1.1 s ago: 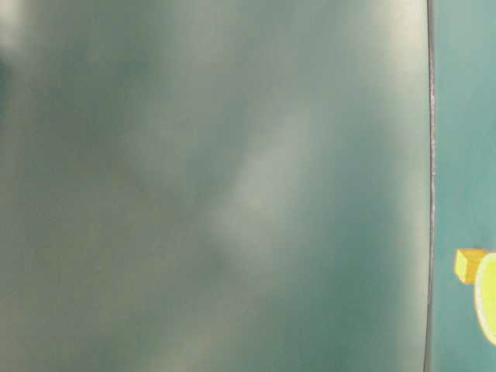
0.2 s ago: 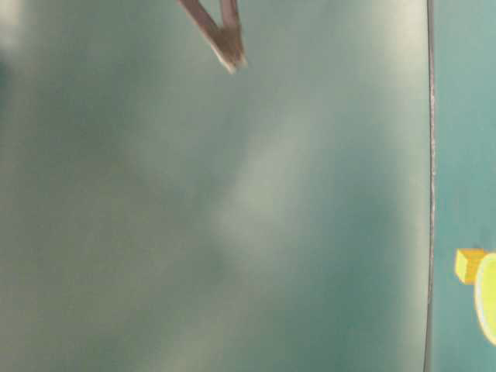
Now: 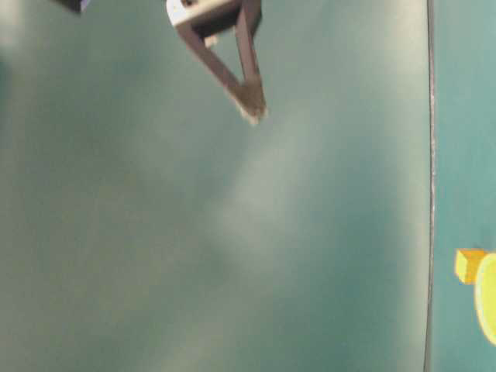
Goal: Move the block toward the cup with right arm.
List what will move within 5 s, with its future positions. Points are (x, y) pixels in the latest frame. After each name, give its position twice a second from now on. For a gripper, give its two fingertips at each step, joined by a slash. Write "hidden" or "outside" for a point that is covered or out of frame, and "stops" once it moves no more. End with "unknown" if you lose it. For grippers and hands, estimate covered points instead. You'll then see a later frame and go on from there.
black robot gripper: (255, 124)/(265, 117) (283, 225)/(292, 218) (324, 272)/(331, 266) (401, 269)/(405, 262) (454, 269)/(454, 262) (485, 268)/(474, 260) (487, 276)/(473, 268) (489, 275)/(472, 267) (479, 264)/(465, 257) (468, 252)/(457, 246) (475, 261)/(463, 254)

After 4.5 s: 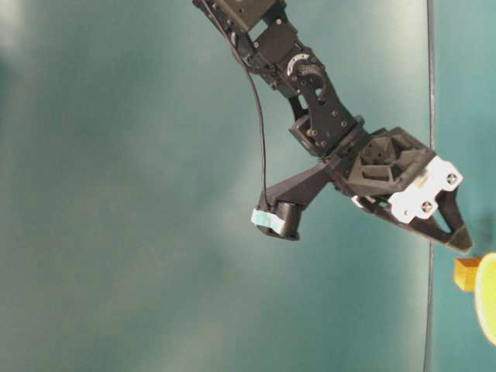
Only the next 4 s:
orange block: (470, 274) (470, 274) (470, 274) (469, 273) (467, 270) (465, 266) (446, 277) (417, 292) (424, 298)
black robot gripper: (468, 252)/(456, 246) (475, 262)/(463, 255) (482, 272)/(469, 264) (482, 275)/(470, 267) (476, 273)/(467, 267) (471, 272)/(464, 266) (449, 282)/(443, 277) (420, 296)/(412, 290) (427, 303)/(417, 296)

